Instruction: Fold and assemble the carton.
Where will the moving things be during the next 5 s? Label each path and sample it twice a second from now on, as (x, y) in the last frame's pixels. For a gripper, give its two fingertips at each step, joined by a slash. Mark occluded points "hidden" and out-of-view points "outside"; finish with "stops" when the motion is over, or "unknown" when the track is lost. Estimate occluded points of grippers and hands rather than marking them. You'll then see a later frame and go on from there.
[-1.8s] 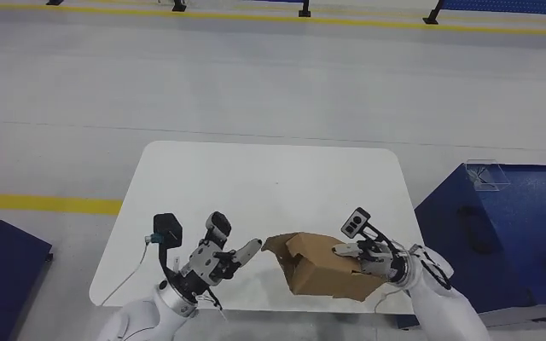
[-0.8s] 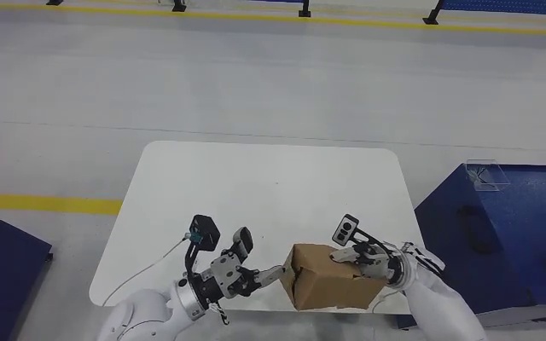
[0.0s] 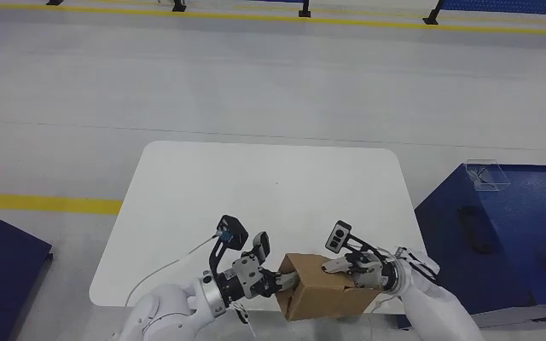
brown cardboard carton: (324, 287) (328, 273) (327, 262) (313, 232) (305, 246) (299, 244) (293, 237) (289, 232) stops
robot's left gripper: (272, 238)/(306, 277) (242, 225)/(273, 259) (228, 221)/(258, 250) (228, 221)/(258, 250) (228, 221)/(258, 250) (228, 221)/(258, 250) (228, 221)/(258, 250) (228, 221)/(258, 250) (226, 211)/(271, 235) (242, 210)/(283, 233) (246, 209)/(287, 233)
robot's right gripper: (322, 268)/(321, 269) (330, 252)/(330, 253) (329, 238)/(329, 239) (314, 210)/(314, 210) (318, 249)/(317, 249) (333, 214)/(313, 229) (359, 175)/(336, 222) (359, 174)/(335, 224) (344, 183)/(352, 217) (317, 217)/(346, 234) (304, 230)/(335, 243)

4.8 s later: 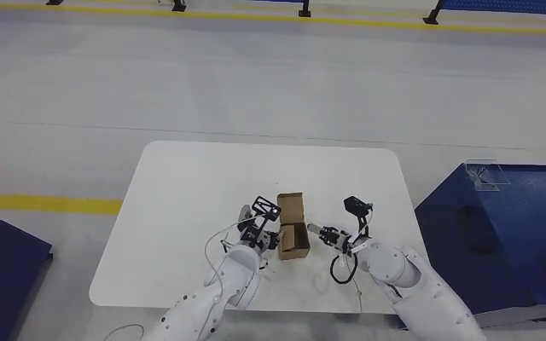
brown cardboard carton: (293, 232) (293, 232) (289, 232) (286, 232) (286, 232) (286, 232) (288, 233) (288, 216) (284, 234) (287, 243) (289, 247)
robot's left gripper: (245, 209)/(286, 233) (247, 210)/(287, 234) (246, 208)/(287, 232) (246, 197)/(289, 217) (264, 195)/(293, 211) (279, 207)/(287, 210) (284, 210)/(285, 210) (275, 199)/(275, 199) (274, 218)/(274, 218) (272, 224)/(288, 232) (274, 218)/(294, 238)
robot's right gripper: (307, 225)/(338, 240) (300, 230)/(331, 245) (302, 228)/(332, 245) (301, 229)/(330, 246) (317, 213)/(339, 236) (323, 211)/(343, 237) (323, 214)/(343, 240) (323, 211)/(340, 239) (322, 218)/(343, 244) (318, 221)/(339, 248) (305, 238)/(332, 260)

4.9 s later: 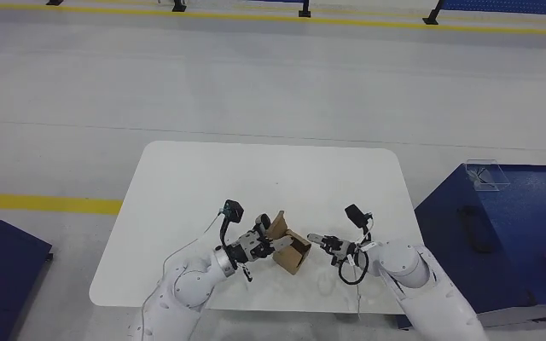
robot's left gripper: (273, 219)/(293, 240) (284, 221)/(307, 244) (295, 234)/(318, 261) (295, 234)/(318, 261) (295, 236)/(317, 263) (295, 236)/(318, 265) (296, 238)/(319, 266) (297, 240)/(320, 267) (298, 238)/(321, 266) (297, 238)/(320, 265) (294, 236)/(316, 262)
robot's right gripper: (307, 235)/(333, 257) (304, 240)/(332, 261) (323, 211)/(341, 240) (315, 238)/(340, 255) (314, 239)/(340, 256) (312, 244)/(334, 261) (308, 248)/(334, 263) (306, 246)/(333, 261) (305, 246)/(331, 261) (299, 246)/(326, 261) (294, 246)/(321, 260)

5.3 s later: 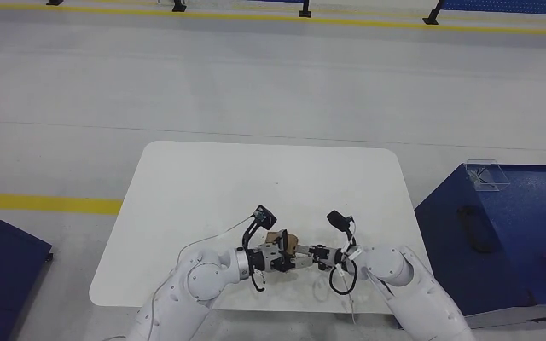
brown cardboard carton: (281, 250) (279, 250) (278, 251) (275, 251) (270, 251) (268, 252) stops
robot's left gripper: (292, 237)/(315, 263) (291, 232)/(313, 257) (275, 217)/(301, 238) (251, 227)/(283, 236) (249, 235)/(282, 241) (250, 240)/(279, 244) (250, 239)/(279, 244) (249, 241)/(278, 245) (250, 230)/(281, 238) (266, 227)/(282, 264) (255, 216)/(267, 263)
robot's right gripper: (294, 247)/(321, 261) (295, 238)/(320, 255) (296, 237)/(320, 253) (289, 246)/(315, 258) (284, 248)/(311, 260) (286, 244)/(312, 257) (285, 242)/(313, 253) (283, 239)/(310, 251) (287, 238)/(313, 253) (291, 233)/(315, 251) (292, 236)/(317, 253)

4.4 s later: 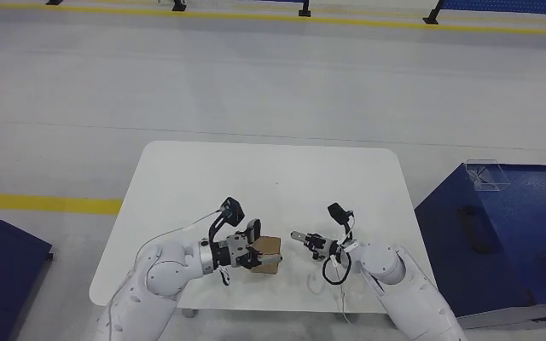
brown cardboard carton: (265, 255) (265, 255) (265, 255) (265, 255) (267, 256) (272, 259) (282, 258) (277, 259) (278, 257) stops
robot's left gripper: (264, 226)/(282, 262) (257, 218)/(272, 263) (264, 231)/(267, 280) (257, 229)/(257, 277) (261, 236)/(260, 273) (265, 244)/(264, 269) (273, 242)/(276, 259) (266, 246)/(274, 255) (264, 224)/(268, 227) (296, 229)/(299, 239) (295, 260)/(295, 260)
robot's right gripper: (291, 233)/(315, 251) (291, 236)/(316, 253) (295, 236)/(319, 253) (295, 236)/(319, 253) (295, 236)/(319, 253) (295, 236)/(319, 253) (319, 213)/(325, 233) (315, 216)/(325, 238) (312, 216)/(323, 238) (319, 210)/(328, 235) (323, 204)/(331, 232)

